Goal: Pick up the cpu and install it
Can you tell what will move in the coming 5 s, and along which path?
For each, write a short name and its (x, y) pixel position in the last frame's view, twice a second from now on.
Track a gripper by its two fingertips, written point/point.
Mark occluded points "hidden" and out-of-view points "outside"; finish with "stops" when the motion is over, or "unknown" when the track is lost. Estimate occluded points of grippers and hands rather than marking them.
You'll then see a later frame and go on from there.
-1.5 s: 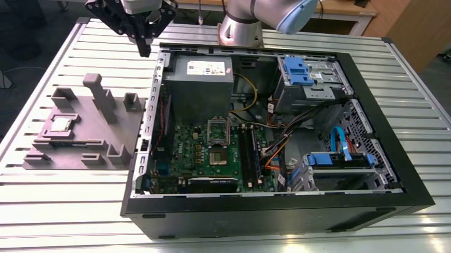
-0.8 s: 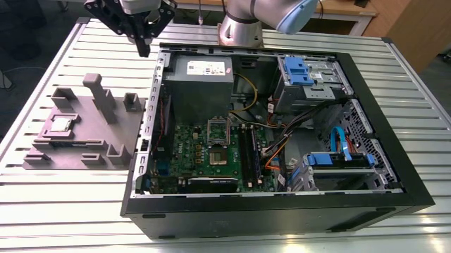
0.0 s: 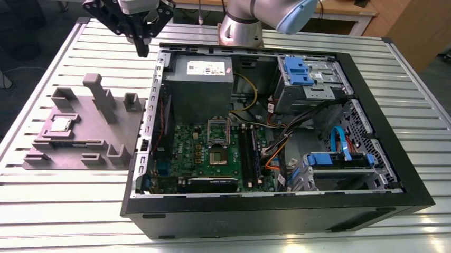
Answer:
gripper: (145, 57)/(145, 57) (144, 57)/(144, 57) (144, 57)/(143, 57) (143, 57)/(143, 57) (142, 57)/(142, 57) (142, 58)/(141, 57) (141, 58)/(141, 58) (141, 58)/(140, 58) (139, 57)/(138, 57) stops

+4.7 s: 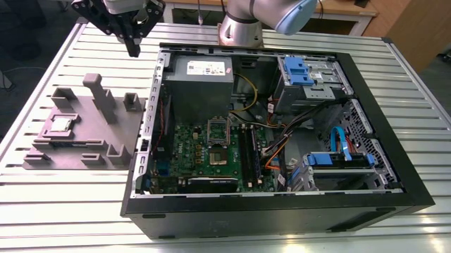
gripper: (136, 57)/(136, 57) (135, 57)/(135, 57) (134, 57)/(134, 57) (133, 57)/(133, 57) (132, 57)/(132, 57) (131, 57)/(131, 57) (130, 57)/(130, 57) (129, 57)/(129, 57) stops

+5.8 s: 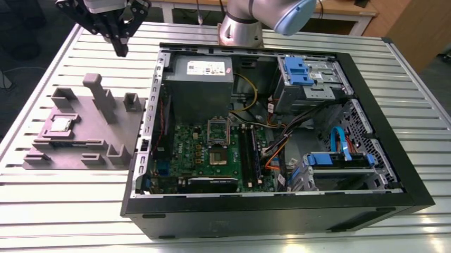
gripper: (124, 57)/(124, 57) (123, 57)/(122, 57) (121, 57)/(121, 57) (120, 57)/(120, 57) (119, 57)/(118, 57) (118, 57)/(118, 57) (118, 57)/(118, 57) (118, 57)/(117, 57) (116, 57)/(116, 57) stops

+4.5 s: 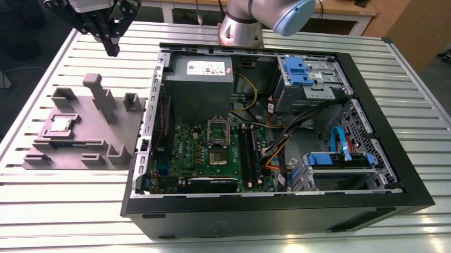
gripper: (115, 57)/(115, 57) (114, 57)/(113, 57) (112, 57)/(112, 57) (111, 57)/(111, 57) (110, 57)/(109, 57) (108, 57)/(108, 57) (106, 57)/(106, 57) (105, 57)/(105, 57) stops

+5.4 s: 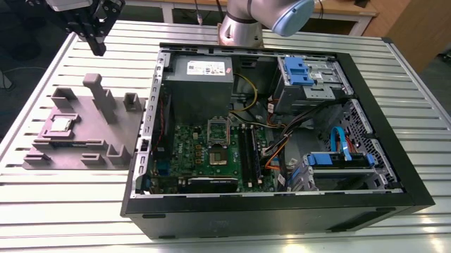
gripper: (102, 57)/(101, 57) (100, 57)/(100, 57) (99, 57)/(99, 57) (99, 57)/(98, 57) (98, 57)/(98, 57) (97, 57)/(97, 57) (97, 57)/(96, 57) (95, 57)/(95, 57) (94, 57)/(94, 57) (92, 57)/(92, 57) (89, 57)/(89, 57)

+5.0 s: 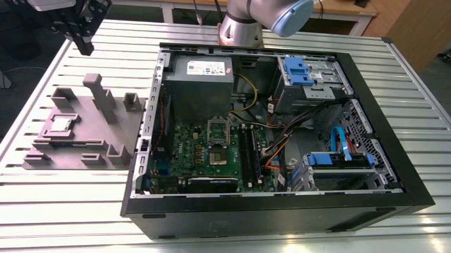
gripper: (89, 57)/(89, 57) (85, 57)/(85, 57) (82, 57)/(81, 57) (82, 57)/(81, 57) (82, 57)/(81, 57) (81, 57)/(81, 57) stops

